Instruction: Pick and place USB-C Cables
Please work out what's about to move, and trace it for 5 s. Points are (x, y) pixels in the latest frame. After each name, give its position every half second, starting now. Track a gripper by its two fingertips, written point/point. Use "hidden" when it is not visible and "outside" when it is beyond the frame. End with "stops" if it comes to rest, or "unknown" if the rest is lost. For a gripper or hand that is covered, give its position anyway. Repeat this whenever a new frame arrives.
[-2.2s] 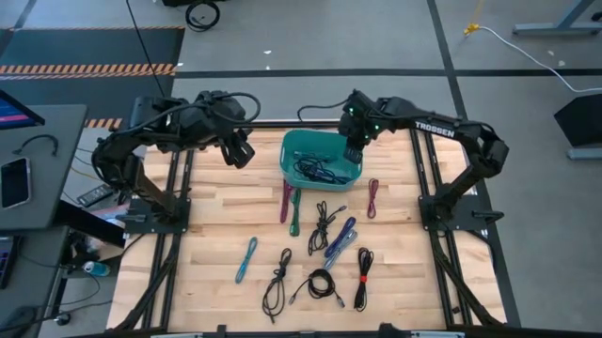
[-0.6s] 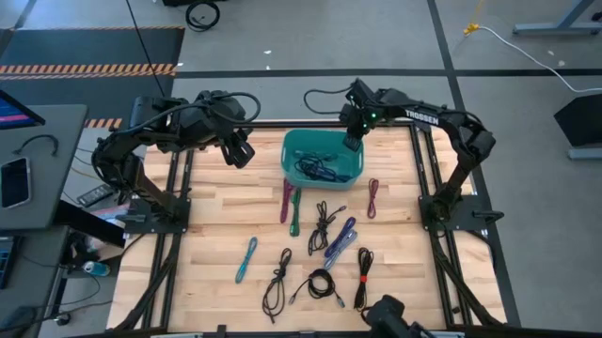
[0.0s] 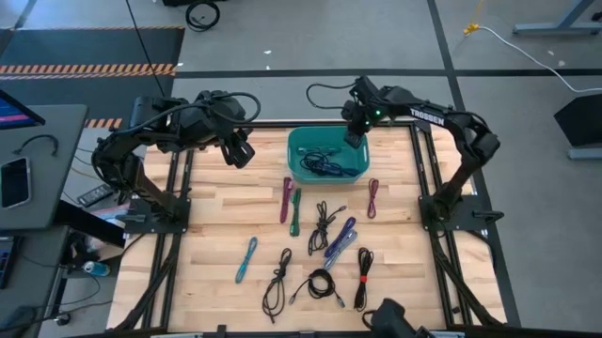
maroon coiled cable: (373, 198) (373, 198) (373, 198) (373, 198) (373, 198) (371, 197) (349, 198) (337, 175) (337, 138) (331, 151) (330, 167)
robot's right gripper: (345, 135)/(345, 135) (362, 143)/(362, 143) (375, 178)/(376, 178) (368, 206)/(376, 204) (365, 206)/(377, 204) (361, 208)/(371, 207) (360, 219)/(361, 219) (332, 190)/(332, 188) (353, 140)/(353, 139) (340, 158)/(340, 157) (341, 172)/(341, 171)

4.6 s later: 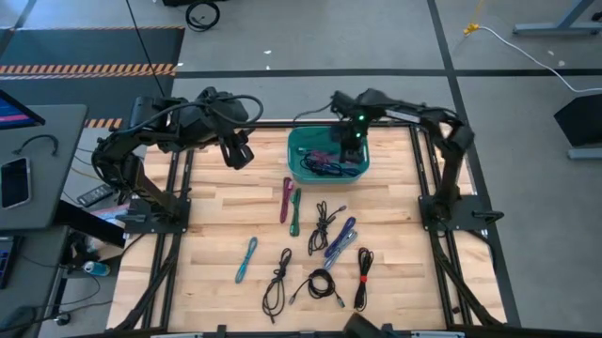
maroon coiled cable: (328, 158) (330, 169) (326, 173) (328, 173) stops
robot's left gripper: (247, 119)/(254, 130) (247, 119)/(254, 130) (247, 119)/(254, 130) (246, 119)/(253, 130) (246, 119)/(253, 130) (246, 119)/(253, 130) (246, 126)/(254, 136) (229, 198)/(238, 205) (238, 248)/(248, 249) (245, 259)/(255, 259) (243, 255)/(251, 258)
robot's right gripper: (340, 164)/(340, 163) (340, 174)/(340, 173) (333, 179)/(333, 178) (332, 175)/(332, 174) (337, 181)/(337, 180) (334, 181)/(333, 174) (312, 161)/(310, 152) (316, 121)/(316, 110) (320, 115)/(320, 104) stops

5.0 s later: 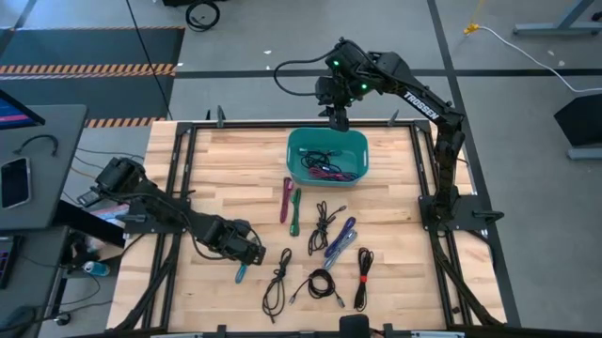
light blue coiled cable: (246, 260) (246, 260) (245, 257) (266, 177) (289, 130) (313, 143) (319, 150) (318, 146) (320, 149) stops
robot's left gripper: (243, 255)/(251, 258) (242, 256)/(250, 260) (247, 250)/(248, 251) (275, 171)/(275, 172) (285, 121)/(286, 122) (326, 140)/(326, 140) (321, 150)/(321, 151) (316, 141)/(316, 142) (318, 149)/(318, 150) stops
robot's right gripper: (319, 116)/(319, 106) (318, 116)/(318, 105) (318, 115)/(318, 104) (330, 98)/(333, 87) (363, 56)/(370, 48) (367, 54)/(374, 46) (363, 57)/(370, 49) stops

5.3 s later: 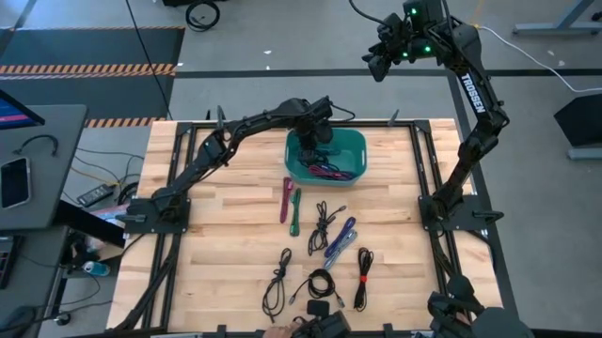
magenta coiled cable: (286, 199) (286, 199) (286, 199) (286, 199) (286, 199) hidden hidden hidden hidden hidden (293, 135)
robot's left gripper: (312, 148)/(312, 149) (313, 149)/(313, 152) (315, 135)/(316, 144) (297, 130)/(304, 138) (277, 177)/(286, 184) (278, 215)/(288, 220) (276, 218)/(285, 222) (280, 213)/(289, 216) (283, 213)/(284, 213) (258, 204)/(258, 204) (266, 158)/(266, 158)
robot's right gripper: (362, 59)/(368, 51) (362, 59)/(368, 51) (362, 59)/(368, 51) (362, 59)/(368, 51) (365, 66)/(370, 57) (367, 70)/(372, 61) (367, 72)/(372, 63) stops

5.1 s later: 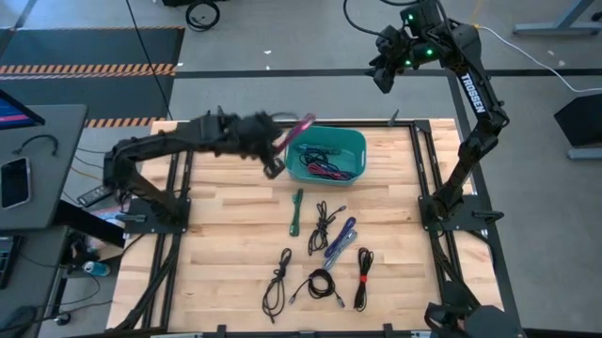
teal plastic basket: (325, 155) (325, 155) (325, 155) (325, 155) (324, 155) (320, 155) (317, 154) (313, 154) (309, 153) stops
maroon coiled cable: (329, 172) (329, 172) (329, 172) (329, 172) (328, 172) (325, 172) (321, 171) (317, 170) (314, 168) stops
light blue coiled cable: (320, 150) (320, 150) (320, 150) (320, 150) (318, 150) (314, 150) (311, 150) (308, 149) stops
magenta coiled cable: (293, 135) (313, 125) (320, 147) (318, 143) (312, 141) (308, 145) (303, 154) (301, 155) (300, 151) stops
robot's left gripper: (278, 148)/(278, 148) (295, 134)/(295, 135) (307, 153)/(307, 153) (302, 144)/(302, 144) (301, 145)/(301, 145) (294, 146)/(294, 146) (287, 157)/(287, 157) (295, 152)/(295, 152) (285, 146)/(285, 146) (286, 149)/(286, 150) (300, 127)/(300, 131)

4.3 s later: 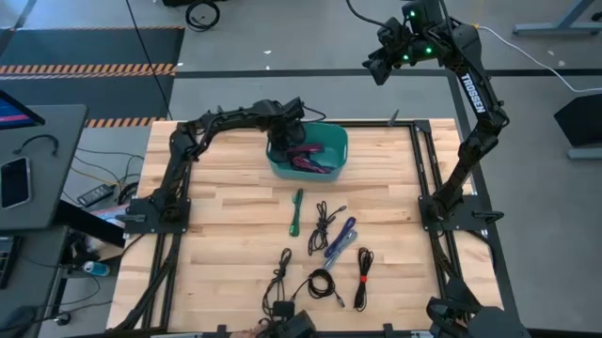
robot's left gripper: (285, 150)/(285, 150) (288, 141)/(287, 144) (313, 119)/(314, 123) (307, 137)/(307, 138) (295, 162)/(296, 164) (296, 155)/(301, 166) (295, 155)/(300, 166) (291, 161)/(296, 172) (297, 160)/(299, 164) (298, 150)/(298, 152) (301, 145)/(301, 146)

